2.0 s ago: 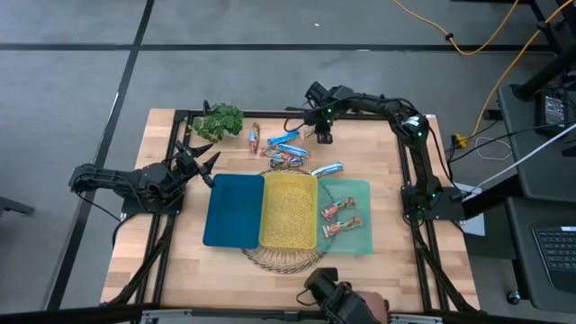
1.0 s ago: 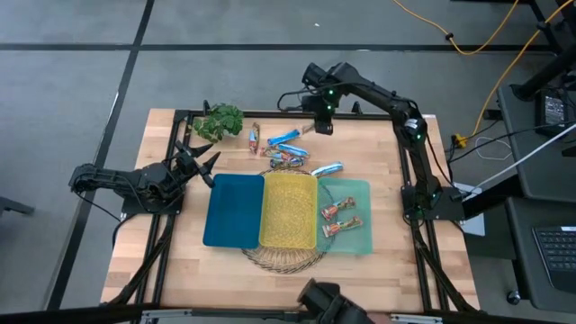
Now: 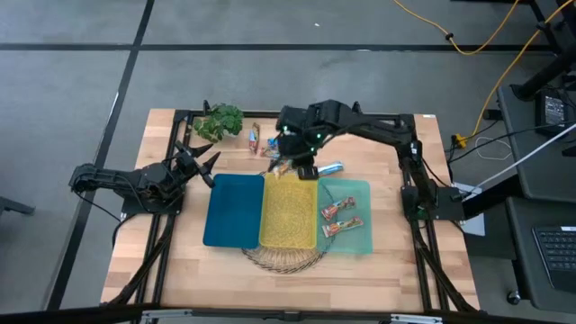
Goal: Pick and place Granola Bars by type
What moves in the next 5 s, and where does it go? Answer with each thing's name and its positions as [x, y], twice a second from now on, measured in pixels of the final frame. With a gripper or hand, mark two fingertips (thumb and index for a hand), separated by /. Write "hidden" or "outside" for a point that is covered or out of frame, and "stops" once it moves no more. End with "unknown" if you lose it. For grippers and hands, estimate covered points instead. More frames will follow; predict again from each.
orange granola bar: [291, 163] [279, 176] [279, 186] [281, 195] [284, 200] [286, 199] [291, 201] stops
robot's right gripper: [294, 169]/[294, 165] [282, 182]/[281, 177] [280, 196]/[279, 192] [284, 197]/[283, 193] [286, 201]/[285, 197] [290, 199]/[290, 196] [293, 202]/[293, 198] [294, 207]/[294, 200] [295, 202]/[297, 192] [295, 184]/[297, 174] [295, 175]/[298, 165]

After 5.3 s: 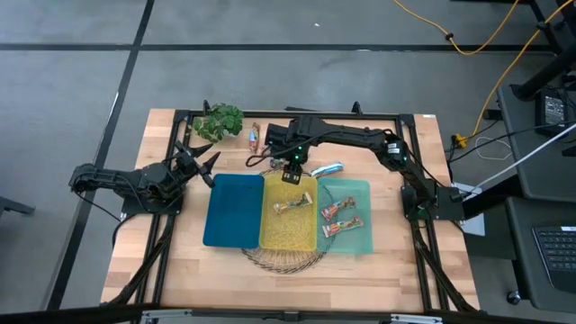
operator's hand: outside outside outside outside outside [323, 309]/[330, 295] [321, 311]/[328, 297] [319, 314]/[326, 300] [320, 318]/[328, 305] [321, 320]/[329, 309] [321, 321]/[329, 311]
robot's right gripper: [292, 173]/[295, 163] [291, 171]/[294, 161] [291, 169]/[294, 159] [292, 168]/[295, 159] [302, 127]/[306, 117] [292, 110]/[292, 99] [291, 124]/[291, 109] [296, 142]/[297, 128] [301, 154]/[301, 142] stops

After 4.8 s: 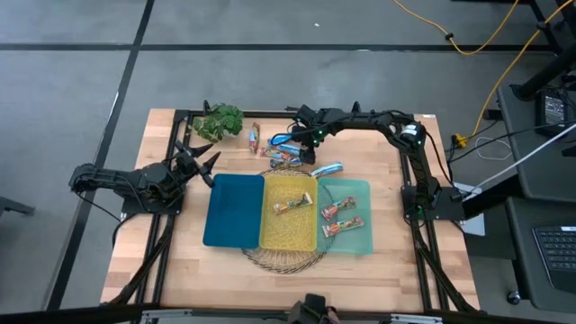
blue and white granola bar: [292, 150] [292, 149] [291, 142] [290, 132] [290, 133] [289, 150] [289, 181] [289, 213] [289, 223] stops
robot's right gripper: [301, 157]/[303, 146] [300, 152]/[301, 148] [300, 146]/[301, 143] [299, 133]/[300, 131] [300, 139]/[301, 137] [301, 154]/[302, 151] [303, 185]/[303, 182] [298, 217]/[298, 214] [301, 228]/[301, 225] [298, 228]/[299, 223] [292, 223]/[293, 213]

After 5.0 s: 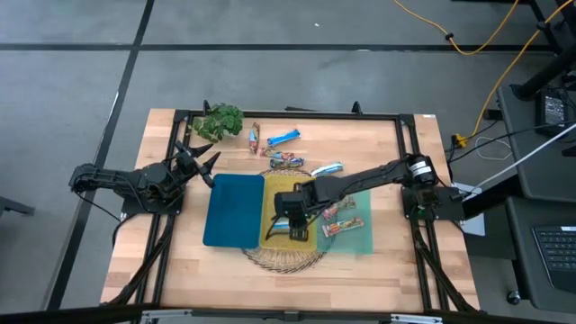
bright blue granola bar: [284, 138] [284, 138] [284, 138] [284, 138] [284, 138] [284, 138] [284, 138] [284, 139] [284, 136] [286, 125] [285, 125]
operator's hand: outside outside outside [313, 322]/[320, 315] [308, 310]/[315, 299] [305, 300]/[312, 287] [306, 301]/[312, 290] [305, 304]/[312, 295] [307, 305]/[314, 297] [309, 306]/[316, 297] outside
robot's right gripper: [292, 223]/[293, 213] [285, 184]/[286, 174] [283, 147]/[285, 137] [287, 131]/[289, 116] [285, 135]/[285, 120] [290, 144]/[290, 131] [291, 145]/[291, 134] [290, 145]/[291, 139] [291, 143]/[291, 139] [295, 131]/[295, 129] [294, 129]/[295, 126]

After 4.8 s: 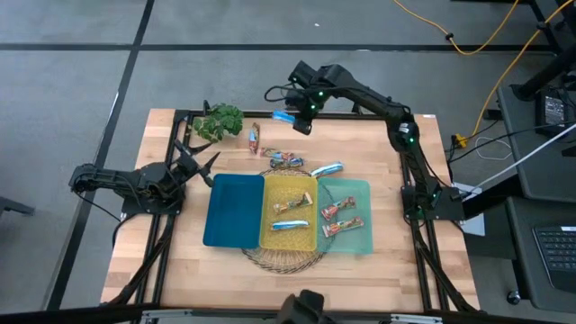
bright blue granola bar: [288, 120] [281, 133] [278, 138] [282, 133] [283, 127] [283, 121] [284, 121] hidden hidden hidden [227, 206]
robot's left gripper: [213, 143]/[220, 151] [212, 142]/[217, 147] [214, 143]/[217, 148] [228, 122]/[234, 130] [274, 116]/[280, 130] [281, 107]/[289, 122] [284, 113]/[285, 115] [273, 110]/[273, 111] [257, 136]/[258, 137] [243, 170]/[244, 171] [235, 191]/[236, 192]
robot's right gripper: [296, 127]/[297, 124] [286, 137]/[286, 134] [289, 148]/[289, 145] [288, 135]/[288, 131] [286, 130]/[285, 127] [285, 132]/[285, 128] [285, 132]/[285, 128] [289, 136]/[288, 125] [318, 127]/[321, 110] [322, 132]/[324, 118] [322, 133]/[324, 118]

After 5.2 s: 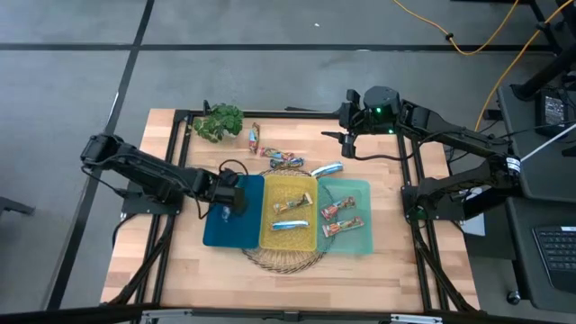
robot's left gripper: [234, 196]/[236, 197] [235, 204]/[236, 205] [233, 201]/[241, 207] [244, 180]/[254, 186] [251, 149]/[260, 155] [249, 143]/[257, 148] [248, 144]/[256, 150] [249, 142]/[258, 150] [252, 147]/[258, 152] [256, 150]/[256, 150] [262, 138]/[263, 139]

